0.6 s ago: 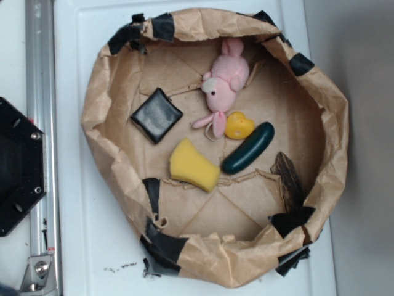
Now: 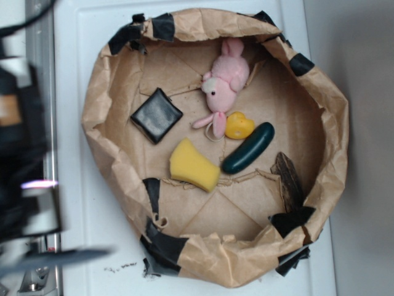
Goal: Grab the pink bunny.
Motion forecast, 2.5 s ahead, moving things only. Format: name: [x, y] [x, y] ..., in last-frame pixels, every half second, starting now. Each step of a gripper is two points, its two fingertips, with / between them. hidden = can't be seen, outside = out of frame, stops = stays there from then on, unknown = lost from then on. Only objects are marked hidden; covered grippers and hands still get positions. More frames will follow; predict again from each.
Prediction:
pink plush bunny: [224, 85] [225, 85] [225, 85] [223, 86] [209, 89] [208, 107]
robot gripper: outside outside outside [243, 100]/[216, 62] [241, 109]/[211, 72] [244, 128]/[220, 84]

